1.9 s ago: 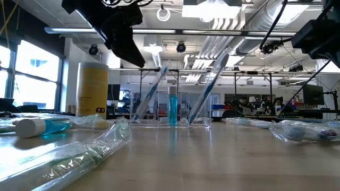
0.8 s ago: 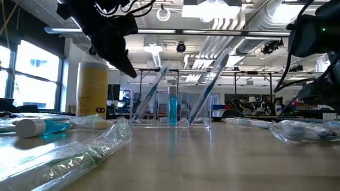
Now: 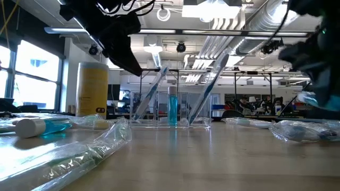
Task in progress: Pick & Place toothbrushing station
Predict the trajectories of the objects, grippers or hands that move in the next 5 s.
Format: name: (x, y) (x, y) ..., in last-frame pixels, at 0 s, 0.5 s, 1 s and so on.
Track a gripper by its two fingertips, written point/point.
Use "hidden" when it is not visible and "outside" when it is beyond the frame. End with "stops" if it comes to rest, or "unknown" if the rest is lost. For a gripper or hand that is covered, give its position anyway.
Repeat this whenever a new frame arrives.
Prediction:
small blue mouthwash bottle: (322, 101) (255, 27) (227, 24) (213, 36) (211, 32) (214, 25) (216, 27) (217, 30) (218, 32) (218, 33) (196, 35)
robot's left gripper: (141, 74)/(142, 72) (161, 46)/(158, 39) (174, 5)/outside (187, 21)/(179, 25) (192, 6)/(183, 16) outside/(187, 7) (219, 14)/(205, 24) (220, 10)/(203, 20) (220, 16)/(205, 25) (216, 17)/(209, 22) (209, 30)/(203, 33)
robot's right gripper: (321, 105)/(330, 107) (250, 24)/(252, 32) (228, 29)/(225, 36) (215, 40)/(212, 47) (215, 37)/(211, 43) (217, 28)/(213, 36) (220, 32)/(216, 39) (222, 36)/(218, 43) (223, 36)/(218, 43) (223, 37)/(218, 45) (229, 29)/(217, 54)

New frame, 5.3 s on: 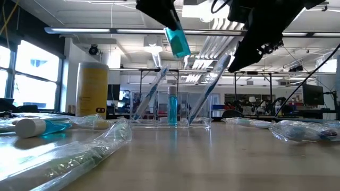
small blue mouthwash bottle: (176, 37) (163, 62) (163, 80) (165, 85) (173, 98) (173, 101) (173, 104) (170, 105) (167, 105) (164, 106) (164, 106)
robot's left gripper: (179, 32)/(176, 32) (167, 58)/(164, 57) (168, 75)/(163, 76) (170, 80)/(165, 81) (175, 93)/(170, 94) (177, 98)/(171, 99) (177, 98)/(170, 100) (170, 100)/(164, 102) (170, 100)/(163, 102) (174, 88)/(168, 89) (151, 54)/(147, 51)
robot's right gripper: (234, 57)/(229, 71) (243, 53)/(234, 69) (252, 49)/(240, 66) (257, 59)/(244, 74) (257, 58)/(243, 74) (257, 58)/(243, 74) (257, 58)/(243, 74) (257, 59)/(243, 74) stops

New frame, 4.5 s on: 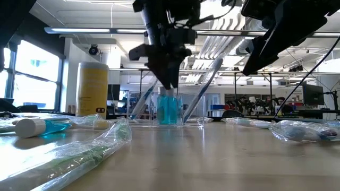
wrapped pink toothbrush: (74, 121) (74, 121) (74, 121) (74, 121) (74, 121) (74, 121) (74, 121) (74, 121) (75, 120) (75, 120) (79, 110)
robot's left gripper: (174, 88)/(168, 89) (151, 54)/(147, 51) (111, 57)/(105, 49) (72, 97)/(66, 92) (58, 106)/(48, 104) (60, 107)/(50, 106) (55, 114)/(45, 114) (51, 126)/(41, 127) (51, 126)/(40, 127) (47, 126)/(45, 126) (56, 114)/(55, 114)
robot's right gripper: (259, 58)/(244, 73) (259, 58)/(245, 73) (260, 58)/(245, 74) (258, 57)/(243, 72) (245, 57)/(234, 72) (244, 54)/(233, 70) (244, 54)/(233, 70) (241, 52)/(231, 68) (239, 47)/(228, 65) stops

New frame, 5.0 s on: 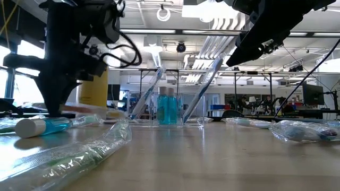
wrapped pink toothbrush: (79, 110) (133, 40) (168, 11) (184, 10) (188, 11) (195, 20) (210, 40) (210, 50) (194, 50) (186, 66) (183, 78)
robot's left gripper: (56, 114)/(55, 114) (118, 68)/(117, 67) (178, 5)/(177, 5) (192, 13)/(192, 12) (197, 20)/(197, 19) (196, 22)/(197, 22) (195, 31)/(195, 27) (184, 56)/(185, 55) (180, 64)/(180, 64) (179, 65)/(179, 65) (178, 66)/(178, 66)
robot's right gripper: (239, 48)/(228, 64) (227, 29)/(214, 46) outside/(193, 3) outside outside outside (200, 2)/(200, 3) (199, 33)/(199, 33) (187, 37)/(187, 37) (176, 58)/(177, 58) (177, 60)/(177, 60)

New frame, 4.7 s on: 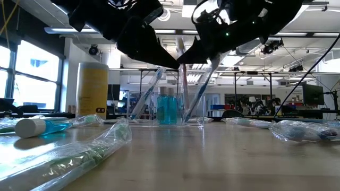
wrapped pink toothbrush: (183, 75) (182, 79) (181, 83) (181, 87) (183, 87) (193, 89) (198, 90) stops
wrapped green toothbrush: (52, 123) (52, 123) (52, 123) (52, 123) (52, 123) (52, 123) (52, 123) (52, 123) (52, 123) (54, 121) (59, 117)
robot's left gripper: (178, 66)/(178, 66) (178, 66)/(178, 66) (177, 68)/(177, 68) (177, 68)/(177, 68) (157, 72)/(156, 71) (79, 95)/(84, 95) (55, 95)/(60, 98) (75, 101)/(83, 101) (68, 120)/(75, 125) (70, 129)/(75, 133) (79, 127)/(79, 127)
robot's right gripper: (178, 62)/(178, 62) (175, 68)/(175, 69) (175, 77)/(177, 78) (177, 71)/(183, 76) (191, 52)/(197, 57) (202, 54)/(208, 58) (205, 57)/(211, 62) stops

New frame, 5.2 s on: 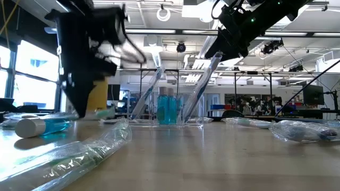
wrapped green toothbrush: (61, 116) (99, 76) (136, 37) (143, 47) (143, 69) (143, 85) (144, 88) (146, 89) (149, 90) stops
robot's left gripper: (81, 116)/(81, 116) (105, 64)/(106, 64) (147, 10)/(147, 10) (146, 28)/(146, 28) (145, 50)/(145, 50) (146, 75)/(146, 75) (147, 77)/(147, 77) (146, 81)/(147, 78) (143, 75)/(144, 71) (134, 60)/(134, 56) (131, 63)/(131, 59)
robot's right gripper: (205, 58)/(211, 63) (203, 55)/(209, 60) outside/(202, 10) outside outside outside/(210, 1) outside/(210, 2) outside/(211, 2) outside/(212, 8) (245, 32)/(235, 45) (258, 80)/(260, 80)

